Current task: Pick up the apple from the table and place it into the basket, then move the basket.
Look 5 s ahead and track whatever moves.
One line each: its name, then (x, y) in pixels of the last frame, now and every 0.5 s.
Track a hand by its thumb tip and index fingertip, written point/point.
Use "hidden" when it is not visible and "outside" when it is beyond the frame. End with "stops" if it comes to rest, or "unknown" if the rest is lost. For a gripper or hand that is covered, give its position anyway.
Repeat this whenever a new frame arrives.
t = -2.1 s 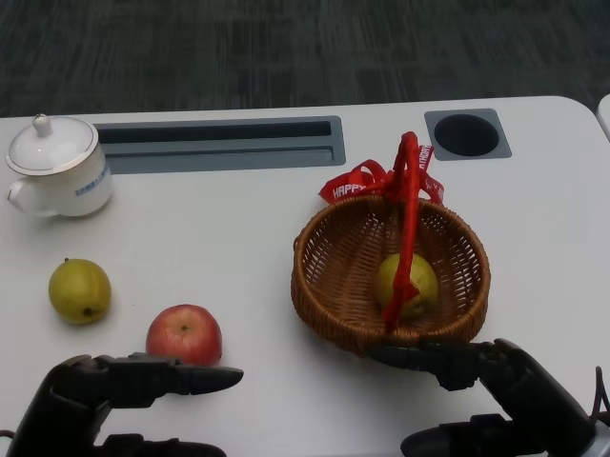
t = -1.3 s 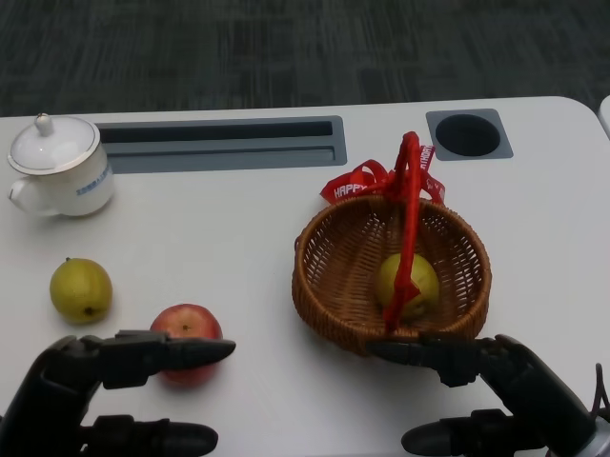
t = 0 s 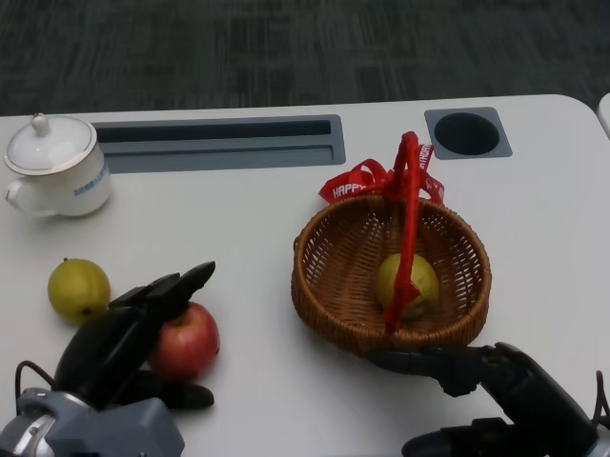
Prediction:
red apple: (183, 342) (200, 353) (205, 330) (237, 268) (293, 214) (337, 228) (351, 261) (349, 280) (347, 288) stops
yellow-green pear: (407, 286) (407, 286) (407, 286) (407, 286) (407, 286) (407, 286) (412, 286) (419, 286) stops
left robot hand: (212, 398)/(213, 265) (235, 406)/(229, 282) (249, 378)/(237, 268) (282, 319)/(276, 212) (331, 269)/(335, 158) (369, 281)/(379, 168) (360, 292)/(366, 165) (323, 277)/(318, 127) (267, 296)/(266, 148) (243, 337)/(257, 211) (245, 352)/(262, 231)
right robot hand: (403, 450)/(369, 357) (402, 455)/(365, 363) (400, 455)/(362, 366) (397, 455)/(358, 368) (392, 455)/(353, 372) (396, 455)/(353, 379) (417, 442)/(372, 359) (445, 418)/(404, 323) (466, 386)/(423, 294) (461, 343)/(410, 274) (450, 339)/(404, 277)

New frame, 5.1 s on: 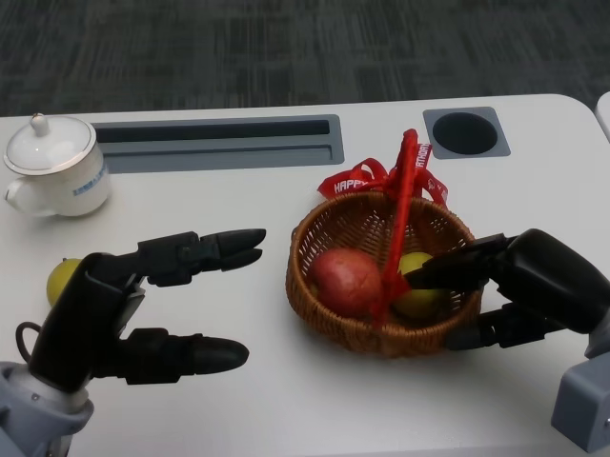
red apple: (345, 283) (348, 281) (350, 275) (352, 268) (356, 267) (352, 265) (346, 262) (374, 196) (394, 195) (430, 177) (452, 165)
wicker basket with red handle: (384, 266) (388, 266) (391, 264) (391, 262) (395, 259) (390, 254) (383, 248) (405, 217) (432, 202) (467, 178) (488, 162)
yellow-green pear: (418, 285) (418, 286) (420, 296) (420, 292) (425, 278) (421, 271) (414, 265) (426, 235) (441, 229) (474, 211) (495, 194)
left robot hand: (247, 354)/(264, 233) (255, 349)/(273, 232) (266, 342)/(280, 226) (274, 339)/(287, 223) (273, 345)/(285, 228) (275, 349)/(286, 230) (278, 352)/(288, 232) (269, 355)/(274, 237) (262, 368)/(264, 250) (254, 392)/(255, 276) (250, 424)/(254, 330)
right robot hand: (447, 341)/(403, 279) (457, 357)/(401, 300) (465, 378)/(404, 322) (463, 367)/(404, 310) (461, 342)/(406, 284) (458, 332)/(411, 287) (455, 323)/(417, 294) (442, 313)/(424, 272) (451, 303)/(434, 260) (478, 274)/(462, 233) (492, 250)/(477, 208)

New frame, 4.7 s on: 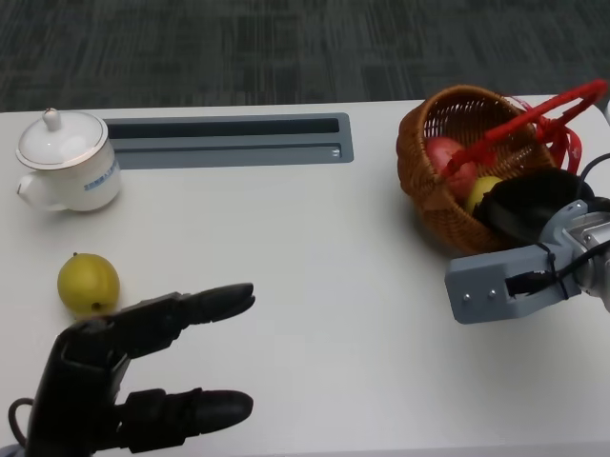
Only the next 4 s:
red apple: (447, 169) (455, 163) (452, 156) (440, 150) (445, 149) (450, 148) stops
wicker basket with red handle: (483, 167) (491, 159) (487, 153) (475, 151) stops
yellow-green pear: (490, 202) (499, 189) (497, 175) (487, 168) (487, 172) (488, 177) stops
left robot hand: (251, 405)/(252, 288) (249, 437)/(256, 357) (254, 455)/(264, 394) (263, 455)/(273, 383) (266, 455)/(276, 374) (269, 455)/(279, 364) (263, 448)/(272, 349) (244, 425)/(250, 326) (225, 403)/(229, 302)
right robot hand: (492, 260)/(476, 219) (492, 244)/(477, 200) (488, 233)/(468, 183) (480, 232)/(453, 168) (476, 232)/(453, 152) (473, 232)/(453, 136) (455, 251)/(435, 156) (415, 299)/(390, 228) (376, 347)/(345, 301)

